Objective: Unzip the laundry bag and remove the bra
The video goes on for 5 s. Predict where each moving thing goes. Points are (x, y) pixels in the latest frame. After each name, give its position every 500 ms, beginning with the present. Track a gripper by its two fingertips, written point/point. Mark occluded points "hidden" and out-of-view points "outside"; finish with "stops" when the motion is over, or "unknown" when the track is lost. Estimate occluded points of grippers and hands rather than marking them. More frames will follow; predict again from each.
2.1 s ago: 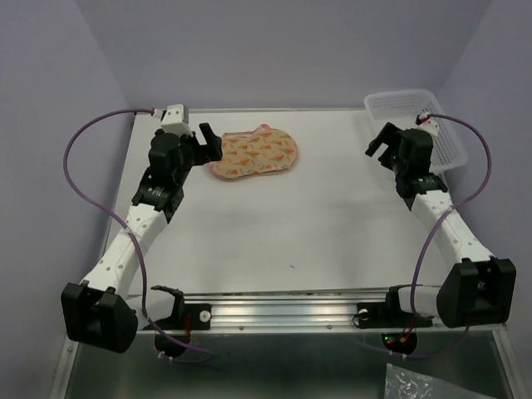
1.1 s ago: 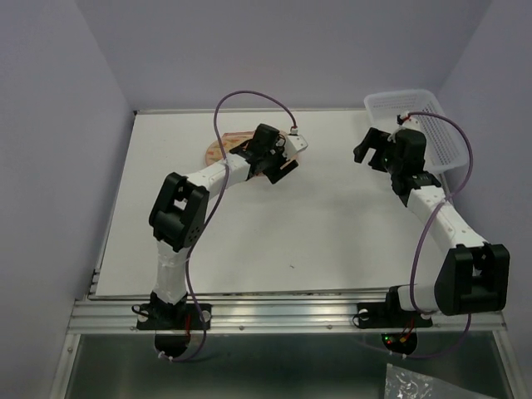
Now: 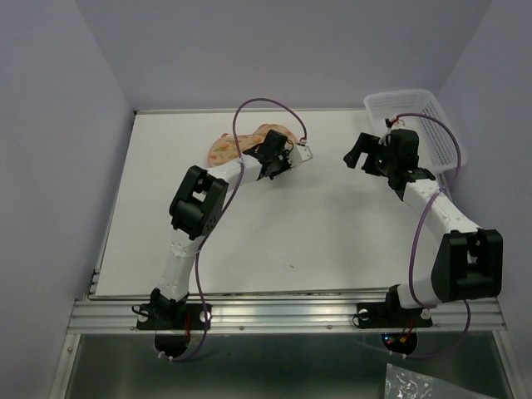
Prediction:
pink patterned laundry bag: (253, 150) (258, 160) (262, 168) (260, 170) (260, 173) (260, 178) (262, 181) (260, 192) (258, 197) (261, 189) (263, 186)
robot's left gripper: (277, 168)/(277, 168) (281, 158)/(281, 158) (285, 165)/(285, 165) (285, 169)/(285, 169) (284, 170)/(284, 170) (287, 172)/(287, 172) (283, 177)/(283, 177) (281, 186)/(281, 186) (271, 181)/(277, 195) (281, 178)/(297, 202) (285, 184)/(302, 207)
robot's right gripper: (344, 157)/(367, 163) (308, 173)/(331, 165) (300, 171)/(325, 167) (298, 176)/(314, 171) (293, 170)/(307, 165) (296, 168)/(303, 166) (302, 172)/(302, 172) (311, 174)/(311, 174) (305, 179)/(305, 179) (297, 191)/(297, 191) (295, 188)/(295, 188)

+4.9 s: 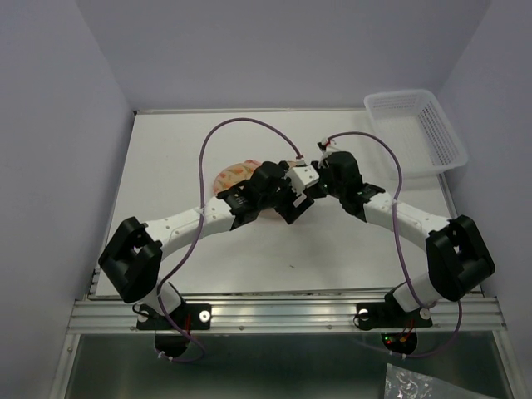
pink patterned laundry bag: (263, 186) (265, 186) (267, 185) (269, 193) (267, 198) (271, 194) (285, 180) (294, 173) (295, 174) (295, 176) (298, 179)
robot's left gripper: (288, 186)/(304, 209) (282, 188)/(295, 204) (288, 190)/(288, 190) (284, 192)/(284, 192) (274, 200)/(274, 200) (278, 203)/(278, 203) (261, 175)/(276, 190) (266, 185)/(283, 206) (278, 185)/(295, 207) (289, 191)/(289, 191) (288, 191)/(288, 191)
robot's right gripper: (296, 186)/(296, 186) (293, 186)/(293, 186) (296, 187)/(296, 187) (308, 176)/(308, 176) (301, 182)/(301, 182) (308, 186)/(308, 186) (304, 192)/(304, 192) (297, 195)/(297, 195) (294, 195)/(294, 195) (294, 193)/(294, 193) (310, 182)/(310, 182)

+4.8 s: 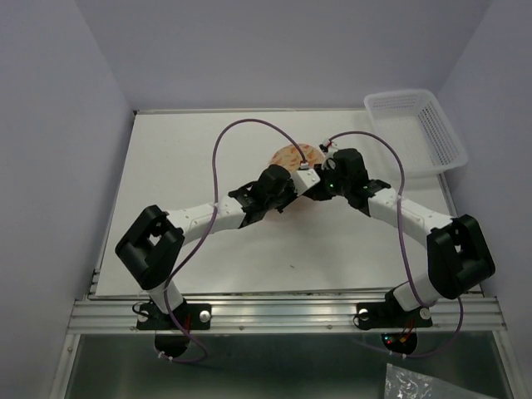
pink patterned laundry bag: (296, 176) (302, 183) (305, 184) (304, 186) (271, 194) (276, 194) (278, 192) (278, 193) (277, 194) (270, 199) (266, 201)
robot's left gripper: (289, 192)/(289, 192) (288, 195)/(288, 195) (283, 197)/(283, 197) (266, 184)/(281, 206) (273, 186)/(289, 209) (291, 184)/(306, 207) (305, 189)/(305, 189) (300, 191)/(301, 192) (298, 193)/(299, 194) (287, 191)/(287, 192) (285, 187)/(286, 187)
robot's right gripper: (303, 191)/(303, 191) (322, 179)/(322, 179) (342, 173)/(342, 173) (336, 180)/(336, 180) (310, 191)/(310, 191) (308, 188)/(308, 188) (308, 187)/(308, 187) (316, 184)/(316, 184) (331, 180)/(331, 180) (316, 185)/(316, 185) (309, 195)/(309, 195)

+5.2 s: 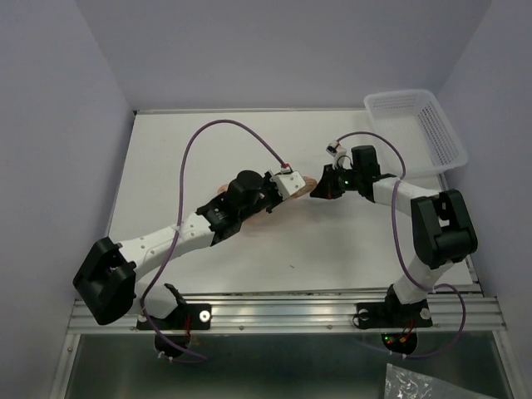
robot's left gripper: (285, 185)/(286, 186) (277, 183)/(278, 183) (276, 178)/(277, 179) (272, 181)/(273, 182) (281, 187)/(282, 188) (284, 191)/(299, 212) (254, 175)/(281, 186) (179, 213)/(199, 195) (184, 214)/(201, 195) stops
robot's right gripper: (309, 194)/(309, 194) (303, 198)/(303, 198) (294, 201)/(294, 201) (296, 196)/(296, 196) (303, 178)/(303, 178) (312, 190)/(333, 182) (304, 187)/(323, 169) (252, 224)/(261, 199) (248, 215)/(253, 204) (249, 209)/(249, 209) (253, 177)/(253, 177)

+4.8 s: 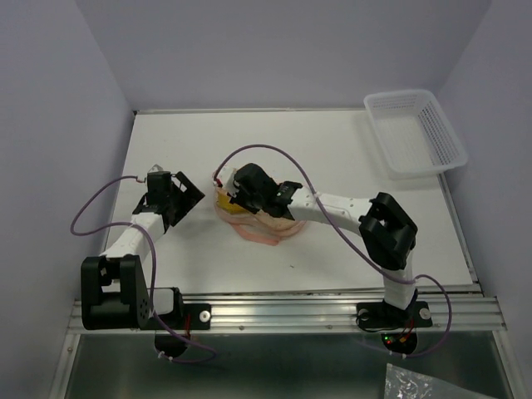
pink patterned laundry bag: (261, 204) (266, 190) (281, 185) stops
yellow bra: (254, 205) (260, 198) (265, 195) (265, 195) (265, 195) (265, 195) (267, 186) (308, 146) (378, 122) (412, 125) (411, 132)
robot's left gripper: (185, 212)/(203, 195) (186, 210)/(205, 193) (187, 199)/(207, 185) (187, 197)/(207, 183) (190, 197)/(210, 183) (191, 199)/(210, 185) (190, 199)/(210, 185) (189, 199)/(209, 185) (190, 197)/(210, 183) stops
robot's right gripper: (245, 198)/(245, 198) (274, 151)/(274, 151) (284, 154)/(300, 150) (280, 160)/(300, 147) (260, 192)/(276, 176) (263, 192)/(266, 188) (265, 188)/(265, 188) (301, 127)/(301, 127) (419, 79)/(419, 79) (436, 100)/(436, 100) (411, 128)/(438, 131)

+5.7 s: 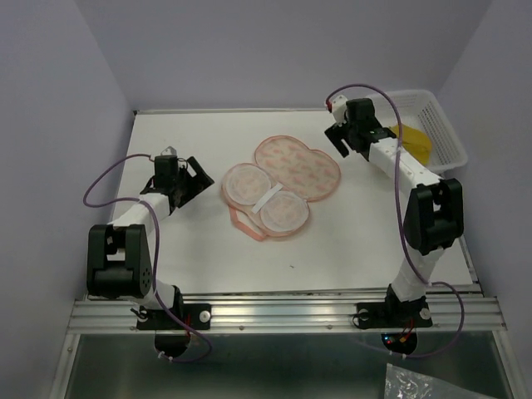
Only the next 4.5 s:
robot's left gripper: (193, 195)/(213, 181) (194, 195)/(213, 182) (199, 198)/(218, 185) (199, 198)/(218, 185) (200, 199)/(219, 185) (203, 197)/(222, 184) (210, 200)/(229, 188) (219, 199)/(234, 190) (229, 193)/(233, 191) (230, 182)/(234, 179)
robot's right gripper: (348, 144)/(371, 127) (360, 155)/(376, 134) (355, 155)/(367, 134) (375, 135)/(377, 131) (374, 124)/(374, 124) (429, 116)/(444, 115) (347, 115)/(374, 110) (325, 161)/(346, 162) (334, 168)/(335, 168) (325, 154)/(325, 154)

